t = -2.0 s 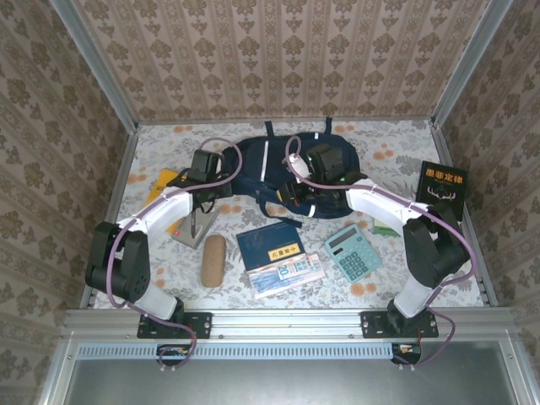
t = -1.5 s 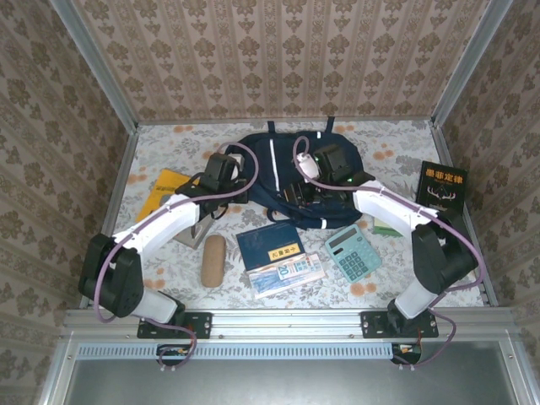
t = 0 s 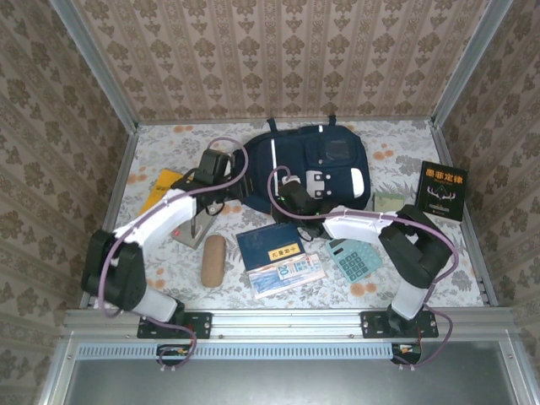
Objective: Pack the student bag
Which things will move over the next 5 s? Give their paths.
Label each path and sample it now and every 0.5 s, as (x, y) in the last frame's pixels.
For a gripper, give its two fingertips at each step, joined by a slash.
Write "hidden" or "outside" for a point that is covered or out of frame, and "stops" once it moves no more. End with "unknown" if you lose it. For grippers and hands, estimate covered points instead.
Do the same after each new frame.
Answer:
navy backpack: (305, 171) (303, 165) (301, 159) (300, 154) (300, 154) (301, 154) (300, 154) (296, 154) (297, 154) (300, 157) (301, 158)
robot's left gripper: (233, 189)/(247, 186) (242, 193)/(251, 190) (254, 182)/(254, 182) (257, 167)/(257, 167) (257, 170)/(257, 170) (258, 170)/(258, 170) (258, 177)/(258, 177) (253, 176)/(253, 176) (278, 185)/(278, 185) (291, 194)/(303, 188) (288, 214)/(298, 213)
robot's right gripper: (276, 206)/(282, 205) (288, 213)/(294, 212) (302, 195)/(311, 195) (296, 205)/(305, 204) (282, 199)/(293, 198) (292, 197)/(292, 197) (309, 195)/(309, 195) (320, 192)/(321, 192) (330, 186)/(342, 188) (333, 195)/(346, 198) (315, 197)/(326, 200)

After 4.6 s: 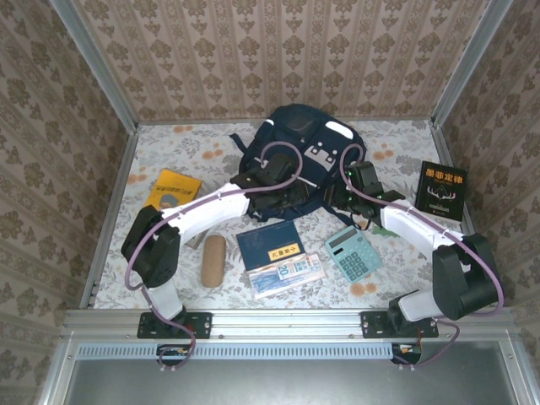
navy backpack: (300, 158) (301, 158) (301, 158) (301, 158) (301, 158) (299, 160) (301, 162) (301, 163) (302, 165) (309, 169) (313, 171)
robot's left gripper: (291, 199)/(302, 194) (285, 213)/(295, 211) (251, 200)/(262, 196) (242, 205)/(253, 201) (242, 206)/(253, 202) (266, 206)/(276, 206) (287, 211)/(296, 211) (283, 207)/(293, 208) (274, 206)/(274, 206) (244, 189)/(244, 189) (250, 189)/(250, 189)
robot's right gripper: (330, 196)/(342, 199) (306, 197)/(318, 199) (286, 185)/(298, 180) (283, 193)/(295, 181) (286, 189)/(286, 189) (287, 171)/(287, 171) (292, 168)/(292, 168) (290, 168)/(290, 168) (288, 167)/(288, 167) (285, 166)/(285, 166) (285, 187)/(294, 185)

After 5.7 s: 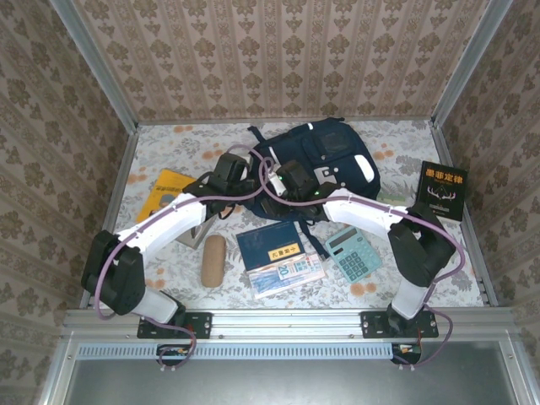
navy backpack: (314, 171) (312, 171) (311, 171) (313, 171) (315, 171) (316, 171) (305, 174) (288, 177) (291, 178) (298, 176) (299, 172)
robot's left gripper: (251, 188)/(251, 188) (232, 193)/(239, 192) (224, 193)/(233, 191) (236, 197)/(246, 196) (249, 196)/(259, 198) (254, 194)/(256, 195) (247, 188)/(247, 188) (225, 176)/(225, 176) (237, 188)/(237, 188) (240, 190)/(240, 190) (231, 177)/(231, 177)
robot's right gripper: (267, 203)/(277, 196) (265, 207)/(277, 198) (269, 206)/(269, 206) (274, 194)/(274, 194) (276, 197)/(276, 197) (277, 195)/(277, 195) (285, 196)/(285, 196) (307, 186)/(307, 186) (284, 178)/(294, 172) (257, 207)/(262, 204) (274, 201)/(274, 200)

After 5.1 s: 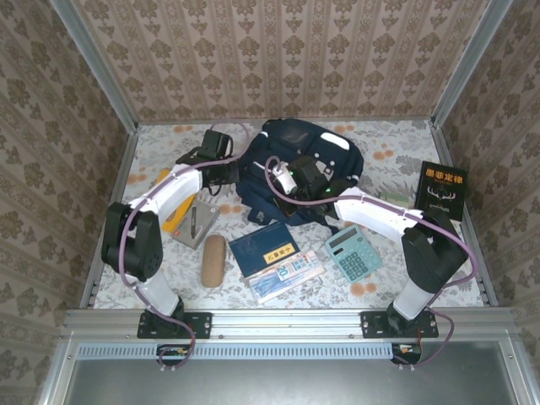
navy backpack: (300, 171) (299, 160) (287, 164) (286, 169) (288, 173) (285, 174) (278, 174) (277, 174) (278, 174) (279, 172) (282, 168)
robot's left gripper: (230, 174)/(231, 174) (237, 168)/(237, 168) (227, 173)/(227, 173) (238, 179)/(238, 179) (234, 178)/(234, 178) (239, 166)/(239, 166) (208, 177)/(223, 173) (219, 170)/(248, 171) (265, 187)/(286, 202) (272, 193)/(289, 210) (290, 180)/(308, 193)
robot's right gripper: (280, 197)/(280, 197) (299, 183)/(300, 183) (273, 180)/(283, 173) (248, 191)/(258, 186) (257, 193)/(257, 193) (272, 192)/(272, 192) (276, 186)/(293, 176) (317, 176)/(345, 178) (328, 182)/(356, 188) (328, 188)/(356, 194) (344, 184)/(372, 193)

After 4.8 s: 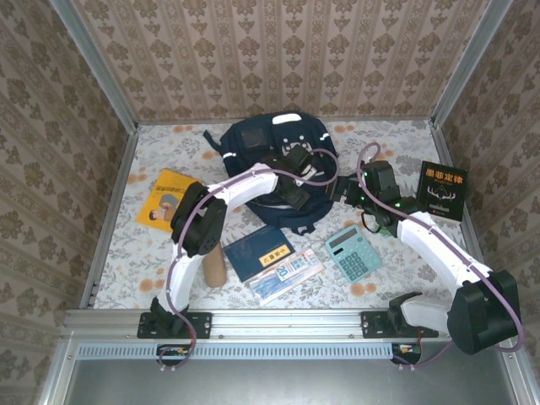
navy backpack: (280, 170) (284, 165) (284, 165) (284, 165) (284, 165) (284, 165) (285, 164) (273, 163) (268, 161) stops
black book with orange title: (441, 191) (441, 191) (441, 191) (431, 187) (391, 186) (379, 188) stops
light green book: (391, 215) (391, 215) (391, 215) (387, 213) (365, 213) (357, 220) stops
robot's left gripper: (283, 187)/(299, 202) (288, 177)/(312, 189) (290, 168)/(316, 175) (290, 166)/(316, 171) (296, 168)/(321, 170) (330, 170)/(349, 172) (350, 179)/(365, 181) (333, 184)/(350, 187) (342, 180)/(359, 184) (345, 187)/(362, 190) (347, 190)/(360, 191)
robot's right gripper: (333, 186)/(361, 193) (378, 179)/(404, 195) (424, 170)/(444, 191) (406, 173)/(423, 194) (362, 172)/(382, 191) (364, 182)/(385, 198) (380, 196)/(396, 209) (380, 196)/(395, 209) (380, 195)/(395, 207) (386, 193)/(400, 206) (379, 191)/(390, 201)

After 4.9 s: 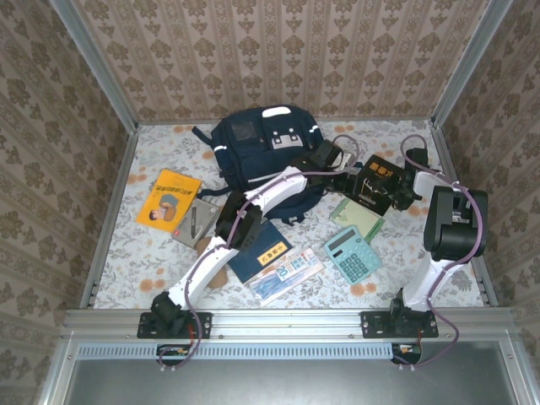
black book with orange title: (377, 186) (379, 184) (380, 184) (381, 184) (377, 183) (378, 180) (376, 177) (369, 178) stops
robot's left gripper: (347, 190)/(361, 191) (350, 184)/(360, 180) (349, 189)/(358, 187) (359, 186)/(365, 183) (348, 195)/(358, 194) (352, 184)/(359, 179) (352, 177)/(360, 175) (341, 189)/(355, 192) (338, 185)/(355, 187) stops
robot's right gripper: (379, 191)/(390, 202) (379, 190)/(390, 200) (378, 190)/(390, 200) (381, 190)/(392, 201) (380, 188)/(391, 199) (383, 187)/(391, 194) (377, 188)/(385, 195) (376, 187)/(384, 195) (372, 190)/(380, 198) stops

